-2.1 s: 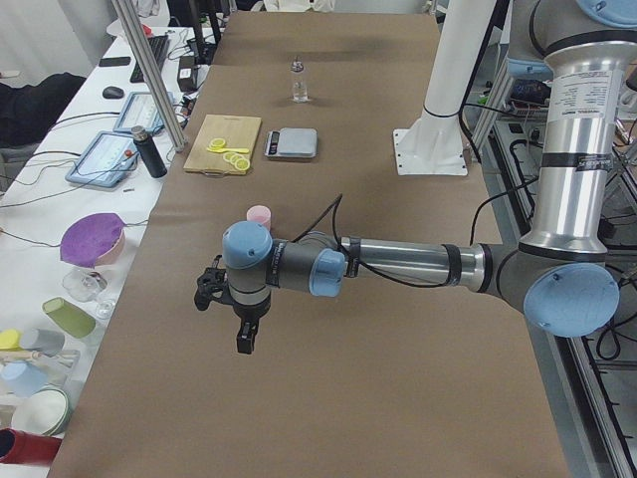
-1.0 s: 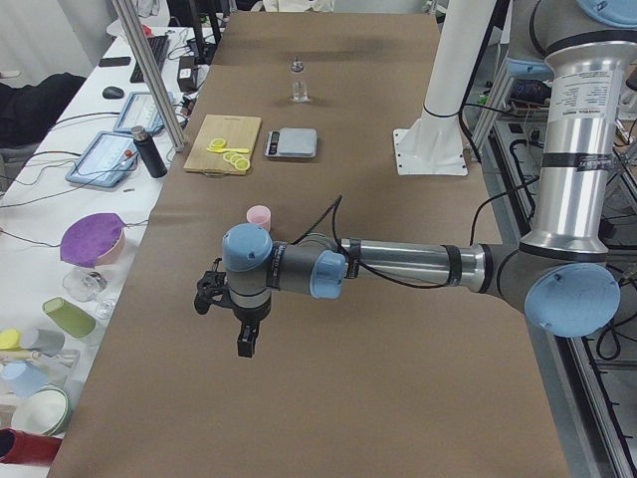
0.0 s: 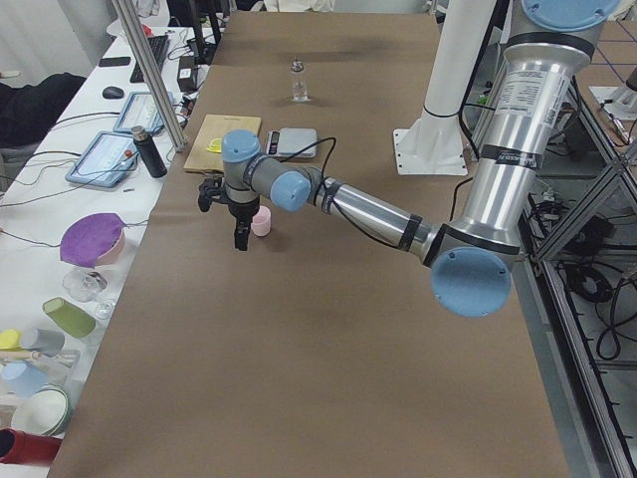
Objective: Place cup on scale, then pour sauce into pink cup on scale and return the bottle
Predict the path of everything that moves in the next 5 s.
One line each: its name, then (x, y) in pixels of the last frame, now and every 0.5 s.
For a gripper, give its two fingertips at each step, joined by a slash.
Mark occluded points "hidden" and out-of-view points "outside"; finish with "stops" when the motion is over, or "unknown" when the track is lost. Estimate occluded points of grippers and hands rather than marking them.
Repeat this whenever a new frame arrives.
pink cup: (259, 220) (259, 220) (259, 220) (259, 220) (259, 220) (264, 199) (274, 154) (283, 121) (289, 125) (294, 130) (295, 130)
robot's left gripper: (243, 252)/(249, 226) (252, 230)/(254, 208) (255, 231)/(257, 209) (257, 237)/(258, 217) (261, 232)/(261, 220) (252, 208)/(251, 207) (261, 150)/(261, 150) (288, 125)/(288, 125) (297, 130)/(297, 129) (299, 133)/(299, 133) (297, 137)/(291, 125)

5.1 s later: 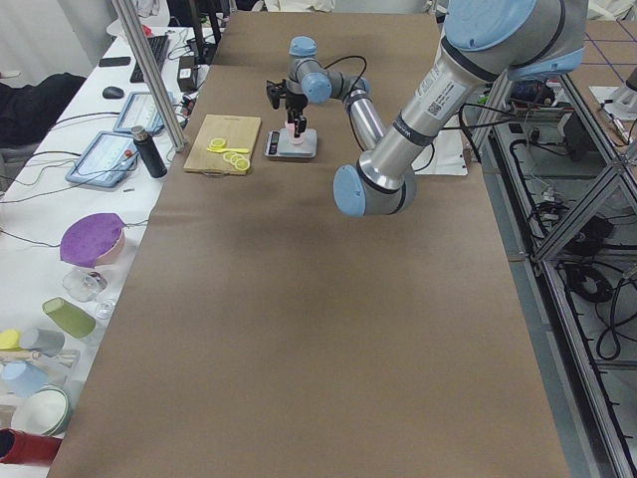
robot's left gripper: (296, 140)/(290, 125) (282, 162)/(277, 143) (276, 183)/(271, 165) (275, 191)/(270, 172) (275, 193)/(270, 175) stops
robot's right gripper: outside outside (318, 22)/(315, 15) (324, 52)/(322, 42) (318, 72)/(316, 62) (310, 85)/(309, 73) (306, 90)/(306, 78) (304, 92)/(303, 79) (301, 90)/(300, 76) (296, 89)/(296, 77) (289, 86)/(289, 77)

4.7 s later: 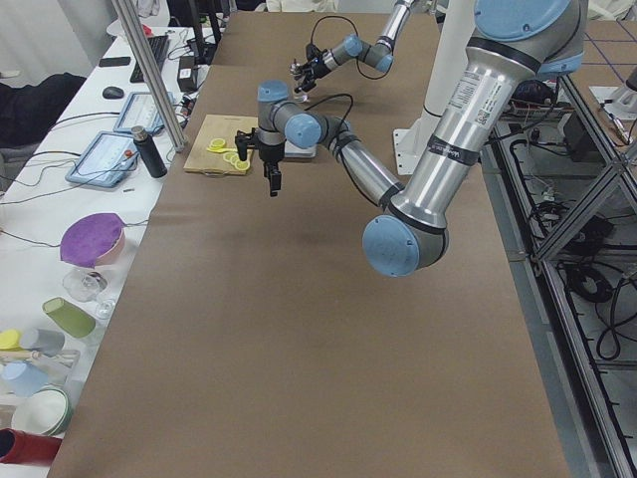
clear glass sauce bottle: (298, 82) (290, 76) (285, 74) (287, 80) (289, 86) (288, 87) (285, 82) (286, 82) (287, 84) (287, 87) (284, 80)
robot's left gripper: (273, 196)/(268, 178) (274, 198)/(268, 180) (273, 200)/(268, 182) (268, 208)/(263, 190) (265, 218)/(261, 200) (261, 227)/(258, 209) stops
robot's right gripper: (294, 89)/(294, 78) (286, 83)/(285, 73) (280, 77)/(277, 64) (291, 87)/(286, 72) (291, 93)/(285, 79) (283, 90)/(279, 77) (280, 86)/(278, 73) (281, 85)/(280, 73) (282, 85)/(281, 73) (283, 90)/(281, 76) (278, 89)/(275, 73)

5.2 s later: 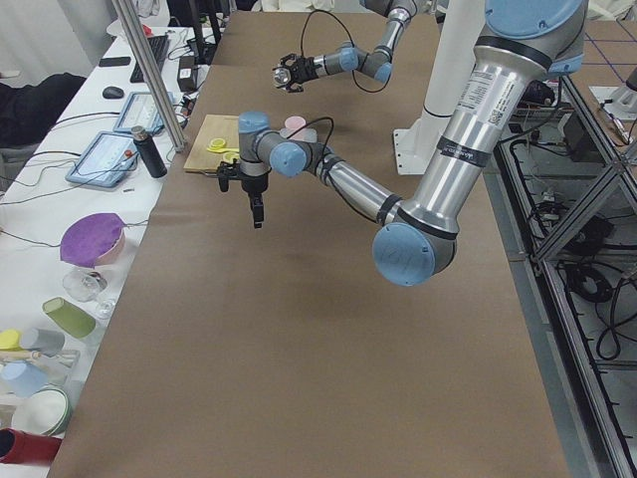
clear glass sauce bottle: (282, 76) (283, 64) (285, 60) (289, 62) (291, 63) stops
robot's right gripper: (276, 80)/(273, 64) (281, 64)/(279, 53) (286, 64)/(286, 57) (287, 66)/(287, 59) (287, 67)/(287, 60) (288, 69)/(287, 61) (288, 69)/(287, 61) (293, 69)/(291, 59) (311, 69)/(308, 60) (323, 52)/(318, 45) (314, 26)/(309, 19)

